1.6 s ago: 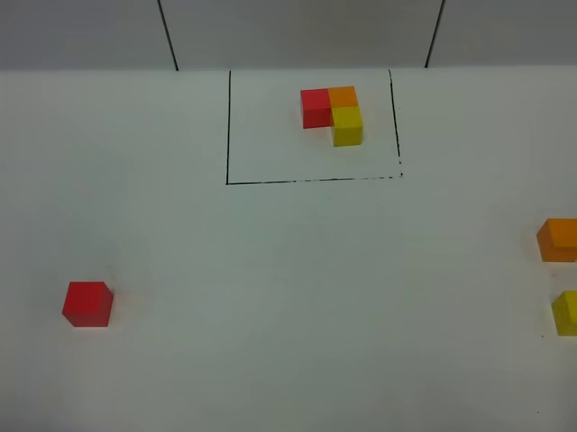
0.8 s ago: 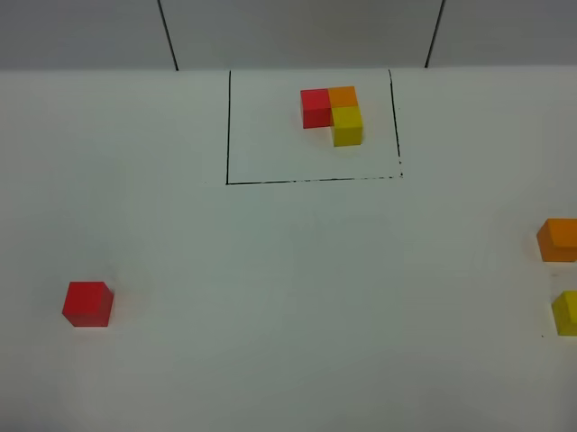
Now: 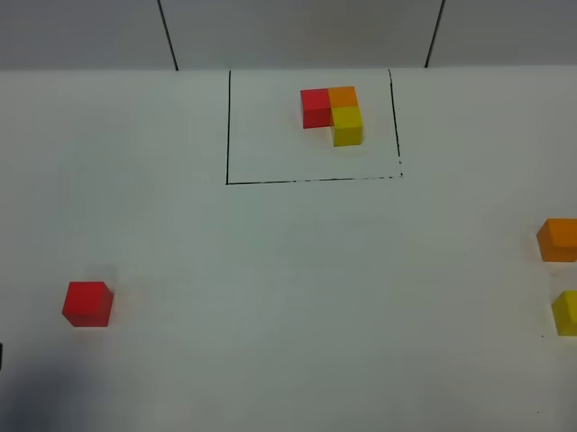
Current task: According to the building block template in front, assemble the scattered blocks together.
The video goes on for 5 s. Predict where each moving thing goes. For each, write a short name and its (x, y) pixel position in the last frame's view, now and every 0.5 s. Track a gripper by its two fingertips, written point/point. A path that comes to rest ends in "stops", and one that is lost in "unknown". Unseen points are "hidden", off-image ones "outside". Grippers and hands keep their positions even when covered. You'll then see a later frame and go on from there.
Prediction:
red block: (88, 304) (88, 304) (88, 304) (88, 304) (88, 304) (88, 305) (106, 286) (156, 251) (259, 217) (304, 193) (307, 196)
left gripper: outside outside (13, 307)/(81, 310) (32, 313)/(104, 313) (45, 316)/(116, 316) (56, 319)/(113, 320) (86, 300)/(124, 294) (144, 265)/(168, 247) (253, 231)/(265, 209) (300, 212)/(302, 185) (301, 215)/(304, 187)

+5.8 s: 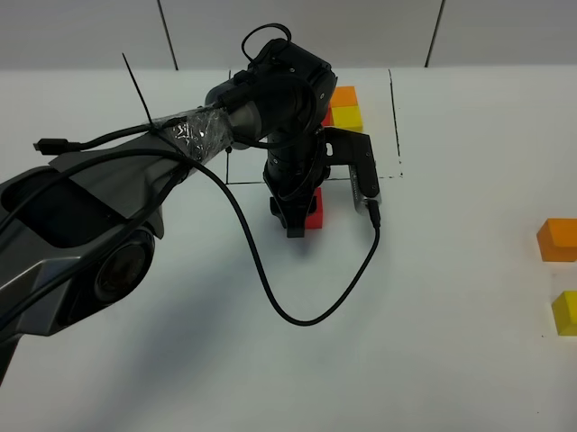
left gripper: (302, 225)/(304, 197) (305, 223)/(306, 195) (302, 227)/(306, 190) (288, 182)/(301, 149) (193, 168)/(213, 142) (59, 192)/(86, 166) outside outside outside outside outside

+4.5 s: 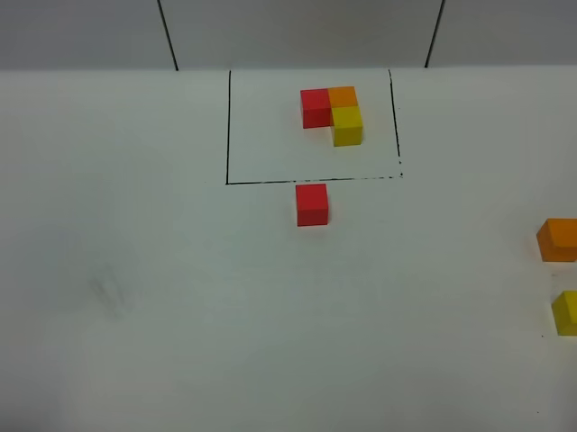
orange block: (559, 239) (559, 239) (559, 239) (559, 239) (559, 239) (559, 239) (559, 239) (559, 239) (559, 239) (548, 235) (507, 221)
right gripper: outside outside outside outside outside outside outside (553, 232)/(575, 248) (537, 244)/(575, 252) (518, 246)/(565, 250) (493, 223)/(523, 237)

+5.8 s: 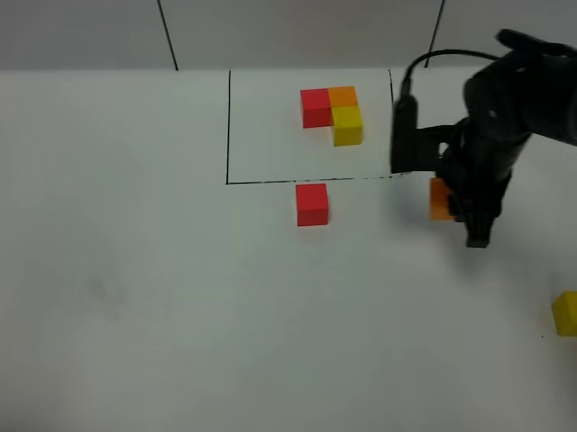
orange block: (446, 199) (376, 197) (360, 198) (349, 207) (344, 203) stops
right gripper: (455, 188)/(458, 217) (384, 185)/(390, 212) (368, 188)/(371, 215) (356, 196)/(359, 223) (352, 193)/(355, 220) (352, 193)/(355, 220) (353, 190)/(357, 220) (368, 188)/(374, 223) (433, 236)/(445, 260) (497, 285)/(517, 297) (546, 323)/(572, 325)

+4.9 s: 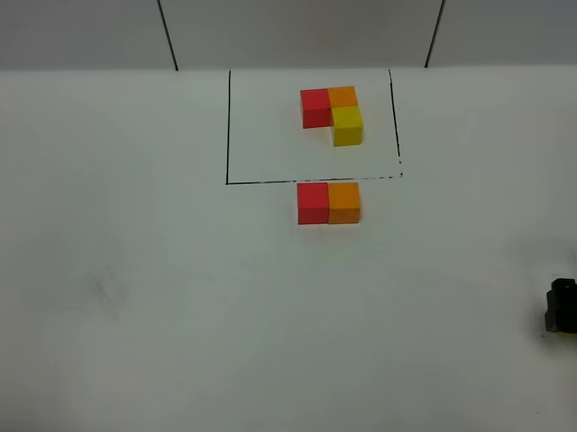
yellow block: (573, 313) (537, 295) (500, 277) (462, 261) (420, 253) (377, 245) (360, 241) (355, 241) (350, 242) stops
right gripper: (552, 326)/(575, 328) (513, 307)/(545, 312) (475, 289)/(514, 295) (436, 273)/(480, 280) (396, 265)/(439, 270) (356, 256)/(398, 259) (339, 253)/(380, 254) (334, 253)/(376, 254) (329, 255)/(370, 255) stops

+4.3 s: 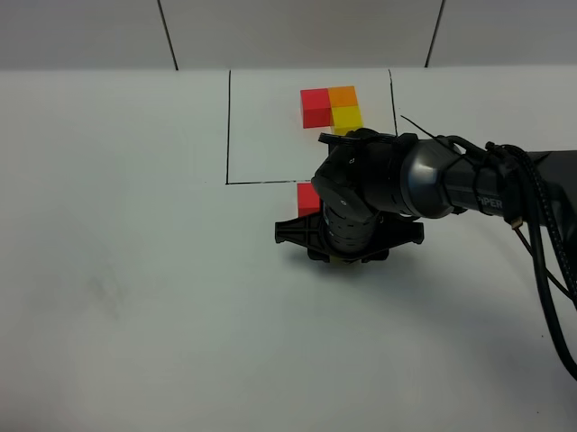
right gripper: (325, 256)/(366, 256) (325, 255)/(366, 255) (325, 254)/(366, 254) (325, 253)/(366, 253) (325, 252)/(366, 252) (325, 252)/(366, 252) (325, 251)/(366, 251) (325, 250)/(365, 250) (325, 250)/(365, 249) (324, 249)/(364, 248) (316, 249)/(371, 248)

